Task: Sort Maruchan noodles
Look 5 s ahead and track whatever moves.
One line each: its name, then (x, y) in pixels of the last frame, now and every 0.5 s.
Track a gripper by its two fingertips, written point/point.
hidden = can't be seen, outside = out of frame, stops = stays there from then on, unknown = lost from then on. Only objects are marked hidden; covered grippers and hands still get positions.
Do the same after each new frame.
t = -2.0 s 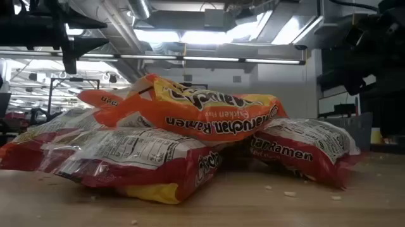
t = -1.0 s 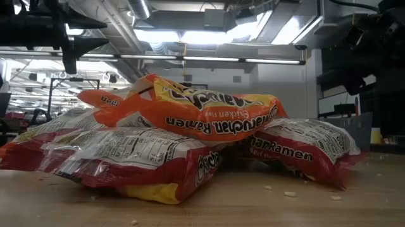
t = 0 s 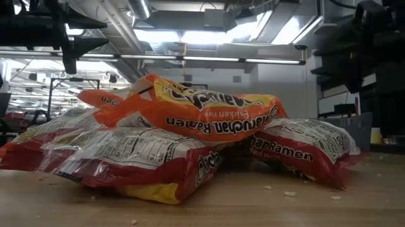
red and white ramen packet: hidden hidden hidden hidden hidden hidden (250, 55) (271, 67) (307, 85) (342, 104) (347, 109)
robot's right gripper: (311, 55)/(310, 71) (291, 48)/(282, 62) (249, 120)/(246, 107) (239, 120)/(243, 110) (246, 122)/(248, 118) (243, 107)/(243, 107) (248, 55)/(248, 55) (295, 34)/(295, 34) (328, 76)/(328, 76) (341, 86)/(341, 86) (346, 88)/(346, 88)

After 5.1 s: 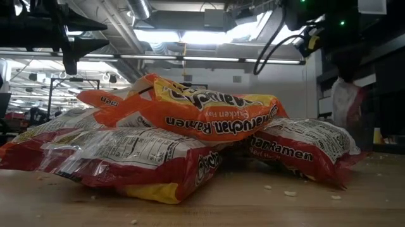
red and white ramen packet: (348, 110) (321, 115) hidden hidden hidden hidden hidden hidden hidden (309, 139) (309, 139)
red and white ramen packet: (301, 150) (301, 150) (301, 150) (301, 150) (301, 150) (300, 150) (295, 148) (296, 132) (301, 106) (307, 80) (307, 65)
robot's right gripper: (345, 89)/(345, 89) (318, 99)/(318, 99) (291, 108)/(291, 106) (272, 91)/(270, 96) (360, 77)/(336, 94) (376, 164)/(333, 157) (340, 181)/(312, 165) (324, 172)/(322, 171) (333, 138)/(333, 138) (319, 79)/(319, 79) (312, 57)/(312, 57)

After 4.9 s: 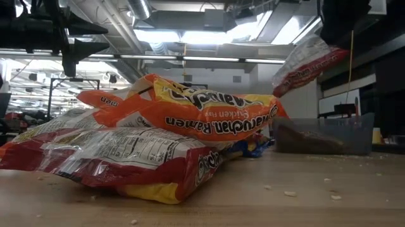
red and white ramen packet: (308, 65) (304, 67) (305, 105) (305, 117) (300, 115) (306, 124) stops
red and white ramen packet: (239, 134) (239, 134) (239, 134) (239, 134) (239, 134) (239, 134) (239, 134) (239, 134) (239, 134) (239, 133) (236, 123)
robot's right gripper: (313, 59)/(313, 59) (310, 60)/(310, 60) (305, 97)/(305, 97) (308, 116)/(309, 117) (299, 95)/(303, 99) (272, 55)/(273, 65) (275, 98)/(263, 100) (259, 130)/(248, 122) (253, 150)/(245, 136) (245, 145)/(241, 136) (240, 140)/(240, 139)

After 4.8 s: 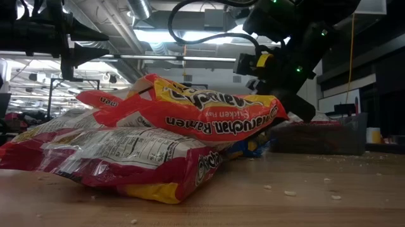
red and white ramen packet: (306, 141) (306, 141) (306, 141) (306, 141) (306, 141) (306, 141) (306, 141) (306, 141) (305, 141) (302, 141) (296, 141)
red and white ramen packet: (306, 124) (306, 124) (306, 124) (306, 124) (306, 124) (306, 124) (306, 124) (306, 124) (303, 125) (299, 126) (292, 126)
red and white ramen packet: (238, 131) (232, 111) (255, 92) (281, 84) (289, 82) (294, 90) (319, 91) (332, 89) (331, 100) (329, 113) (322, 120)
translucent grey plastic bin: (316, 136) (316, 136) (316, 136) (316, 136) (316, 136) (316, 136) (316, 136) (316, 136) (314, 136) (310, 136) (302, 135)
robot's right gripper: (241, 140)/(240, 138) (239, 115)/(239, 115) (264, 79)/(264, 79) (282, 64)/(282, 64) (282, 63)/(282, 63) (293, 79)/(293, 79) (321, 71)/(321, 71) (333, 72)/(333, 72) (334, 83)/(334, 83) (337, 97)/(337, 97) (329, 103)/(329, 103)

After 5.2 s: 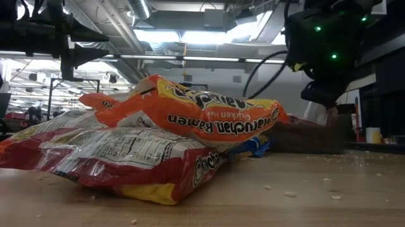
orange chicken ramen packet: (196, 113) (196, 113) (196, 113) (196, 113) (195, 113) (193, 116) (187, 112) (232, 69) (366, 30) hidden hidden
robot's right gripper: (322, 110)/(323, 109) (313, 104)/(320, 94) (242, 50)/(239, 62) (280, 69)/(263, 87) (268, 130)/(255, 135) (243, 127)/(240, 130) (239, 131)/(239, 131) (250, 43)/(250, 43) outside outside outside

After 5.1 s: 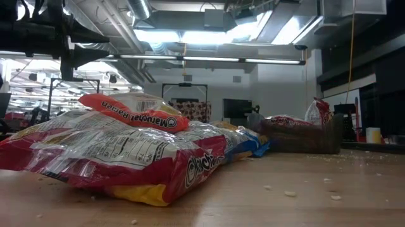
robot's right gripper: outside outside outside outside outside (255, 29)/(250, 38) (184, 79)/(190, 89) (172, 122)/(180, 127) (177, 127)/(178, 127) (174, 112)/(174, 112) (187, 54)/(187, 54)

